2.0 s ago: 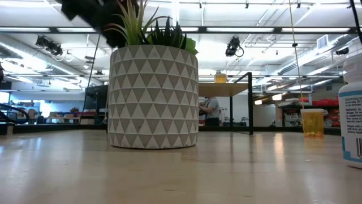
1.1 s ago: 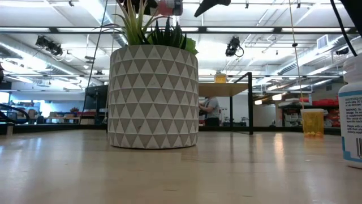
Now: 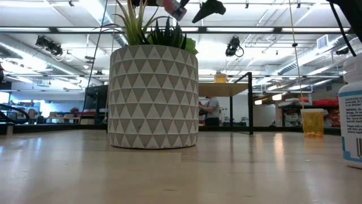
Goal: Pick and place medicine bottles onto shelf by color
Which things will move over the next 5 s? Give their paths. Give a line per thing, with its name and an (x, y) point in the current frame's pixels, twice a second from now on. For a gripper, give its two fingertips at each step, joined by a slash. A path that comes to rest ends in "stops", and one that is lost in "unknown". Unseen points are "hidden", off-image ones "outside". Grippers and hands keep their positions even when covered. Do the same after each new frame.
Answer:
robot's left gripper: (165, 5)/outside (164, 7)/(167, 1) (165, 3)/outside (166, 2)/outside outside outside outside (167, 22)/(172, 18) (162, 45)/(169, 43) (168, 52)/(175, 50) (169, 69)/(177, 67)
robot's right gripper: (181, 8)/(193, 22) (184, 13)/(196, 26) (186, 18)/(199, 28) (183, 16)/(196, 27) (181, 14)/(194, 26) (177, 9)/(190, 22) (175, 8)/(188, 21) (176, 6)/(189, 20) outside/(196, 16) outside/(206, 6) outside/(220, 1)

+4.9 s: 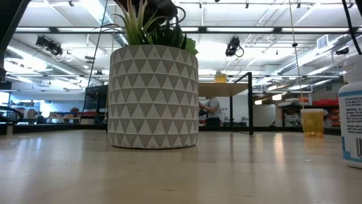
robot's left gripper: (169, 68)/(177, 67) (167, 72)/(175, 71) (167, 74)/(175, 74) (163, 75)/(172, 75) (160, 77)/(169, 77) (160, 76)/(170, 76) (162, 71)/(172, 70) (159, 55)/(168, 53) (167, 3)/outside outside outside
robot's right gripper: outside/(217, 2) outside/(223, 1) outside/(226, 3) outside/(226, 3) outside/(226, 3) outside/(226, 3) outside/(225, 3) outside/(225, 2) outside outside/(221, 1) outside/(264, 23)

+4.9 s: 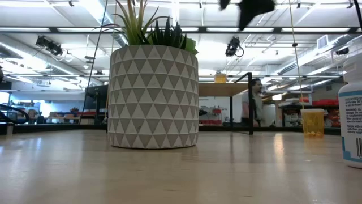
white bottle with blue label: (355, 112) (355, 112) (355, 112) (355, 112) (354, 112) (353, 112) (353, 96) (317, 83) (270, 71) (224, 58) (226, 63)
robot's right gripper: (226, 10)/(243, 31) outside (354, 36)/outside (337, 59)/outside (330, 75)/outside (343, 79)/outside (360, 72)/outside (276, 41)/(302, 48) (229, 54)/(242, 58) (223, 47)/(232, 52) (228, 57)/(236, 60)

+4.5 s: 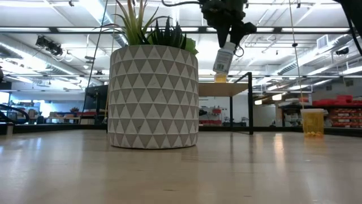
white bottle with blue label: (224, 58) (226, 63) (227, 67) (228, 71) stops
robot's right gripper: (223, 47)/(232, 52) (228, 57)/(236, 60) (231, 62)/(238, 65) (226, 62)/(234, 66) (223, 63)/(232, 67) (221, 51)/(231, 56) (229, 51)/(240, 53) (252, 58)/(263, 59) (287, 75)/(303, 77) (295, 88)/(314, 89) (293, 90)/(311, 92)

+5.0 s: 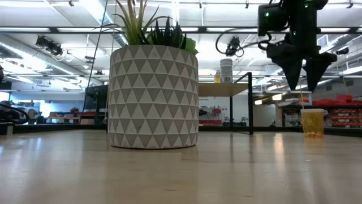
amber pill bottle: (313, 123) (313, 123) (313, 123) (313, 123) (313, 123) (312, 123) (311, 123) (310, 123) (303, 112) (295, 101) (271, 89)
robot's right gripper: (293, 90)/(311, 92) (300, 93)/(316, 95) (304, 101)/(317, 103) (298, 102)/(310, 104) (302, 111)/(317, 113) (303, 111)/(317, 113) (313, 117)/(326, 118) (306, 116)/(319, 118) (303, 116)/(315, 118) (291, 102)/(303, 106) (273, 60)/(283, 69)

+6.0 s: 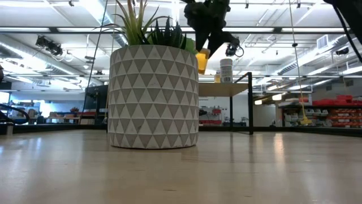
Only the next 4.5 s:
amber pill bottle: (201, 61) (201, 63) (201, 65) (202, 68) (202, 71) stops
robot's left gripper: outside outside outside outside outside outside (160, 11)/(164, 0) (197, 32)/(200, 22) (211, 56)/(215, 50) (210, 66)/(215, 61)
robot's right gripper: (199, 52)/(208, 58) (200, 58)/(208, 63) (199, 58)/(207, 64) (199, 58)/(207, 64) (199, 58)/(207, 64) (199, 50)/(208, 55) (214, 17)/(224, 25) outside outside outside

